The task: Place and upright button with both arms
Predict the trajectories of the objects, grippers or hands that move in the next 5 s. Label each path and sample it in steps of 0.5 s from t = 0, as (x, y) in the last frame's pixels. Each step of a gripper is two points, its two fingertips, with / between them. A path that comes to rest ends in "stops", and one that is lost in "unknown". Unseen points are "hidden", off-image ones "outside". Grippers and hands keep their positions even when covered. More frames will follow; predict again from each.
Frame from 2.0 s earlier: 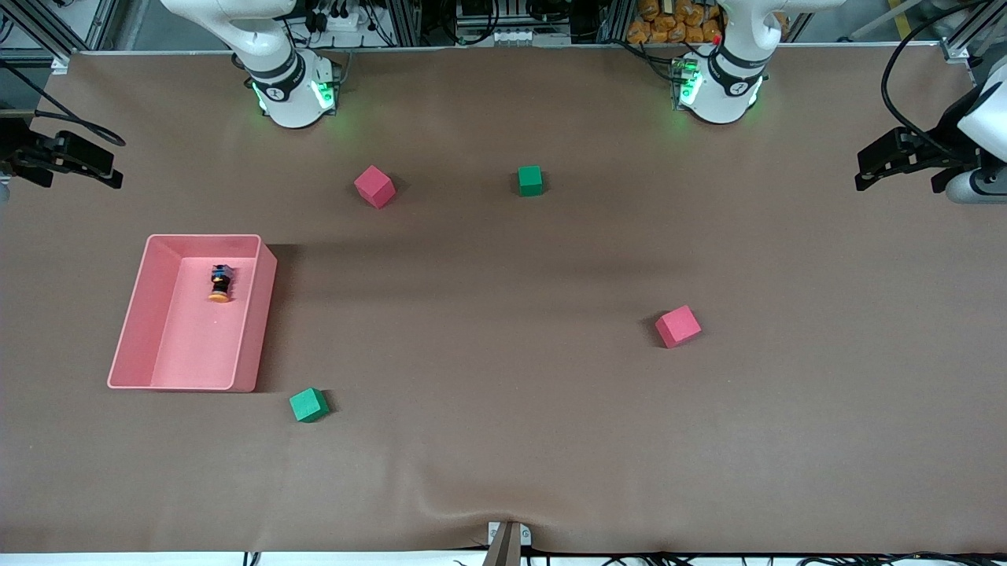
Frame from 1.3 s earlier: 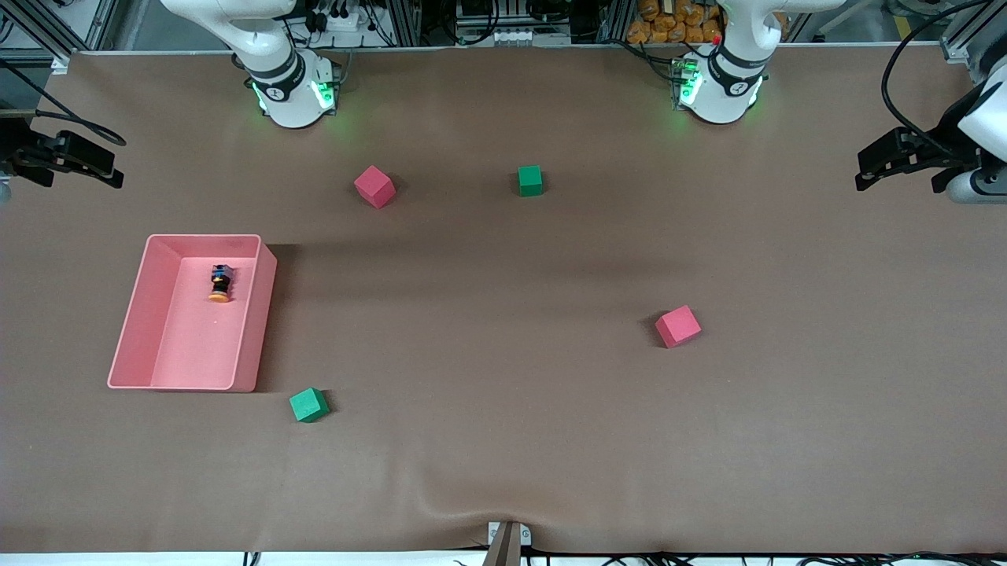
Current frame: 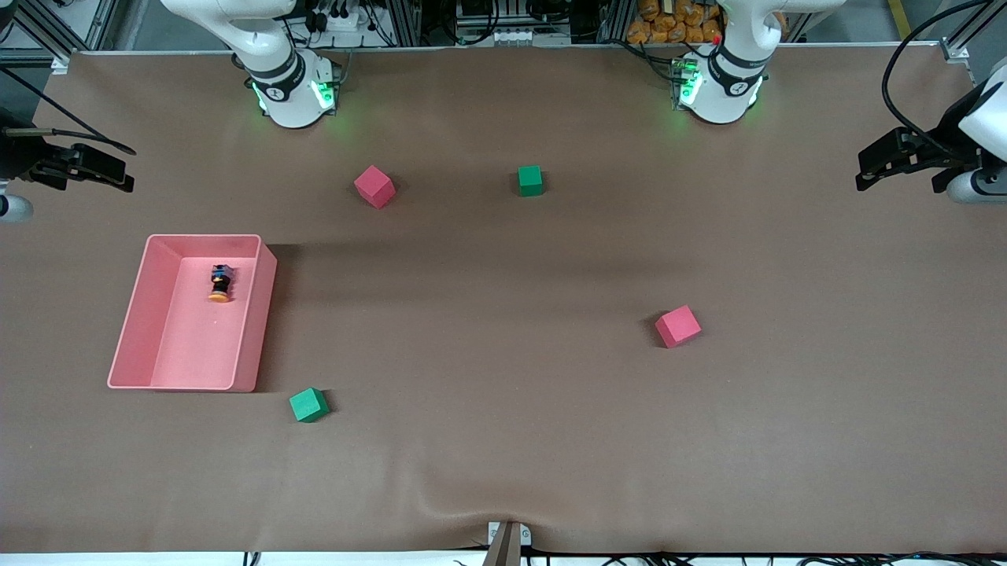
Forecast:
robot's right gripper: (68, 183)/(129, 185) (73, 186)/(133, 188) (112, 218)/(165, 221) (160, 242)/(205, 246) (188, 251)/(229, 254) (195, 261)/(234, 262) (205, 263)/(242, 264) (213, 262)/(249, 263) (208, 273)/(245, 274) stops

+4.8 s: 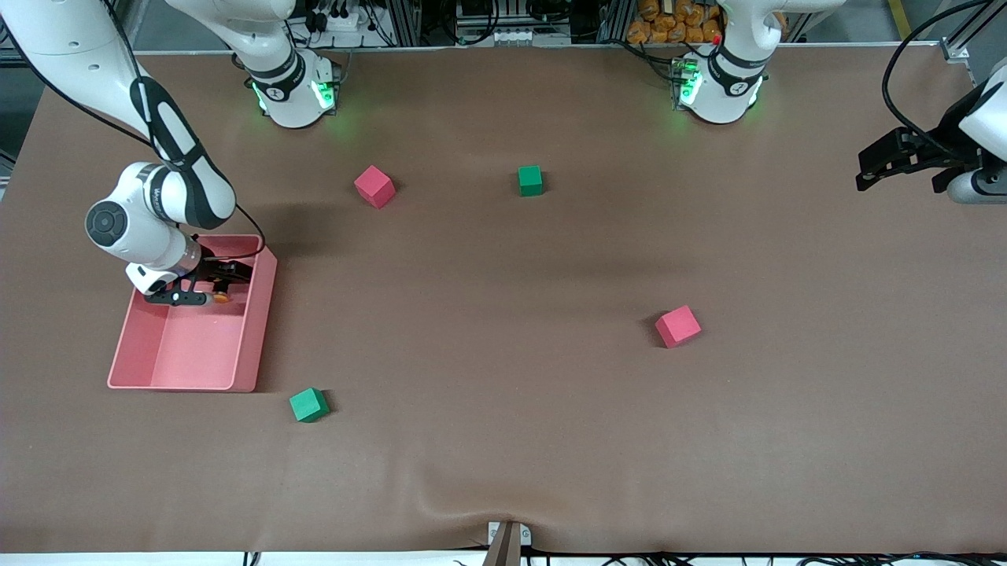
black push button with orange cap: (220, 283) (220, 285) (214, 288) (189, 289) (207, 290) (316, 294) (434, 298) (522, 300) stops
robot's left gripper: (861, 185)/(932, 186) (861, 185)/(932, 186) (861, 185)/(932, 186) (863, 186)/(934, 186) (864, 186)/(935, 186) (865, 186)/(936, 186) (873, 186)/(943, 185) (876, 187)/(946, 185) (869, 191)/(938, 190) (842, 213)/(906, 212) (780, 236)/(838, 241)
robot's right gripper: (209, 277)/(246, 278) (216, 279)/(240, 280) (215, 283)/(232, 283) (185, 281)/(204, 281) (188, 288)/(208, 284) (324, 287)/(345, 280) (466, 295)/(484, 290) (515, 295)/(532, 292) (514, 297)/(535, 294) (505, 300)/(545, 294) (488, 304)/(534, 303)

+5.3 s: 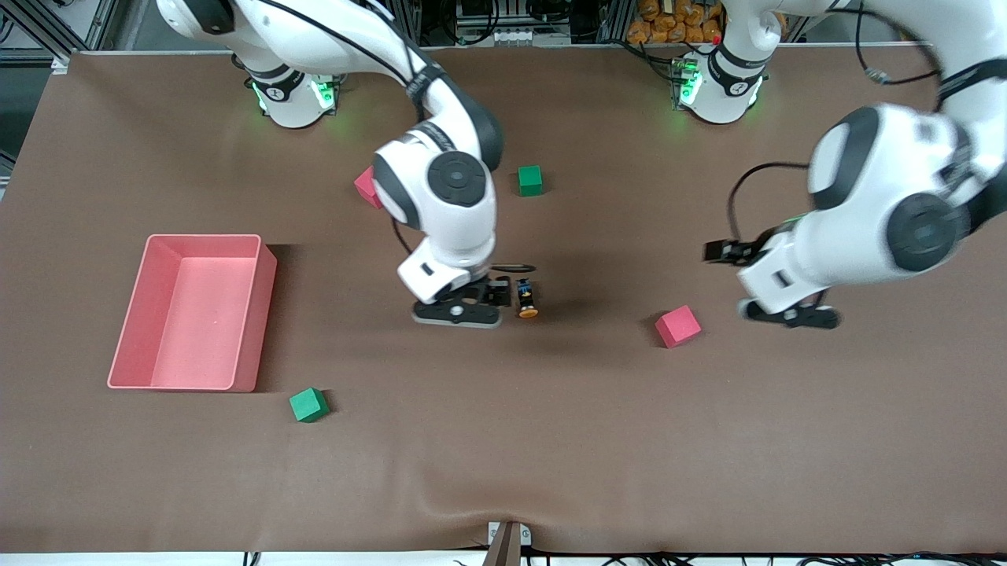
black push button with orange cap: (527, 299) (527, 299) (527, 299) (527, 299) hidden hidden hidden hidden (483, 285) (482, 276) (481, 270)
robot's left gripper: (709, 259)/(763, 265) (610, 288)/(657, 291) (545, 294)/(589, 291) (521, 306)/(562, 300) (500, 300)/(540, 294) (510, 300)/(533, 297) (513, 300)/(526, 299) (497, 294)/(511, 291) (476, 290)/(491, 285) stops
robot's right gripper: (440, 307)/(490, 310) (357, 317)/(412, 316) (236, 310)/(294, 305) (148, 260)/(208, 254) (81, 215)/(143, 214) (35, 184)/(100, 184) (40, 175)/(107, 172) (35, 173)/(104, 165) (42, 178)/(108, 176) stops

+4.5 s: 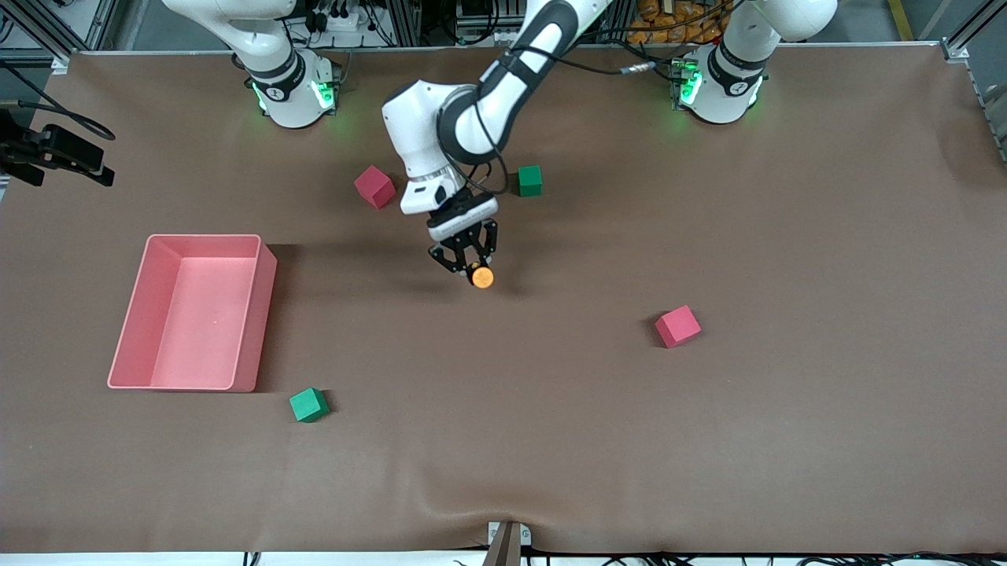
robot's left gripper: (473, 283)/(486, 275) (479, 285)/(493, 278) (483, 279)/(496, 273) (491, 284)/(504, 278) (483, 285)/(510, 274) (477, 267)/(512, 250) (456, 247)/(496, 228) (483, 255)/(533, 234) (585, 247)/(645, 231) (757, 191)/(828, 183) (903, 180)/(974, 181)

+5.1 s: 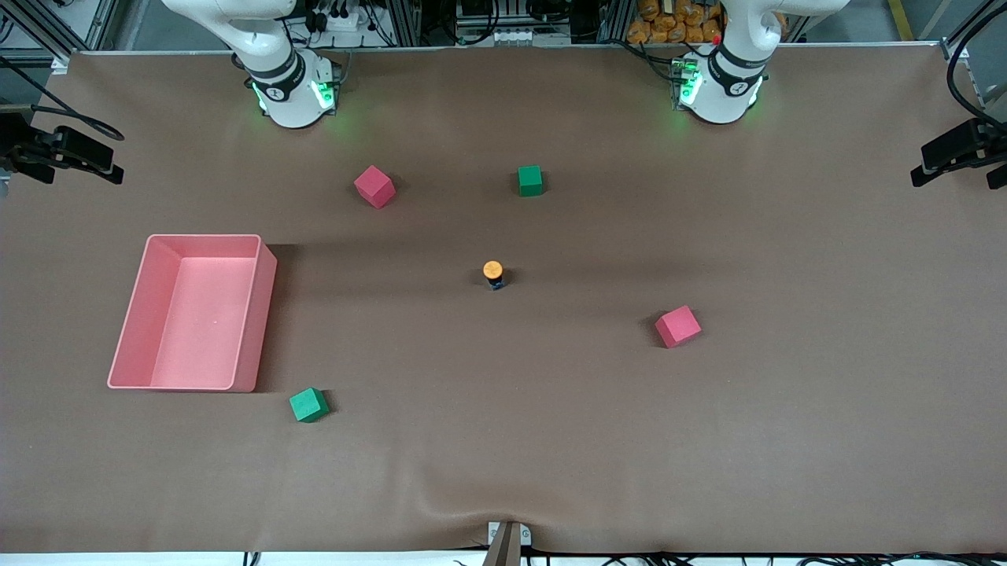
robot's left gripper: (916, 181)/(987, 182) (868, 196)/(934, 202) (873, 177)/(941, 183) (874, 186)/(943, 192) (878, 188)/(947, 194) (878, 189)/(947, 195) (875, 189)/(945, 195) (875, 189)/(944, 195) (869, 188)/(938, 196) (869, 188)/(938, 196) (873, 197)/(943, 204)

